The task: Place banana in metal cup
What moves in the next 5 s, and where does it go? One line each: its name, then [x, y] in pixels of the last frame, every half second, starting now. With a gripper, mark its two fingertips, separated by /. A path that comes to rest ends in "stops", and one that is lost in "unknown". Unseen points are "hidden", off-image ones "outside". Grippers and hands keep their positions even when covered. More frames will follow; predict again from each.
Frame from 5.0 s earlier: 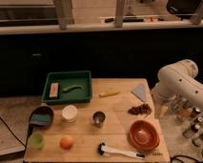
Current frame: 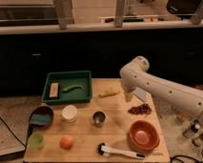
robot's right gripper: [128, 102]/[122, 83] [127, 102]/[121, 83] [127, 101]/[121, 83] [126, 101]/[120, 83] [125, 101]/[119, 83] [124, 101]/[118, 83] [122, 101]/[116, 83] [120, 101]/[115, 83] [118, 102]/[113, 84] [117, 102]/[113, 85] [116, 103]/[113, 86]

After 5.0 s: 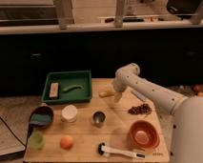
robot's right gripper: [116, 103]/[113, 86] [117, 103]/[114, 87] [118, 103]/[116, 87] [119, 103]/[117, 87] [120, 104]/[118, 88] [120, 104]/[119, 88] [121, 104]/[120, 88] [122, 104]/[121, 89] [123, 105]/[122, 89] [124, 105]/[123, 89] [124, 105]/[124, 89]

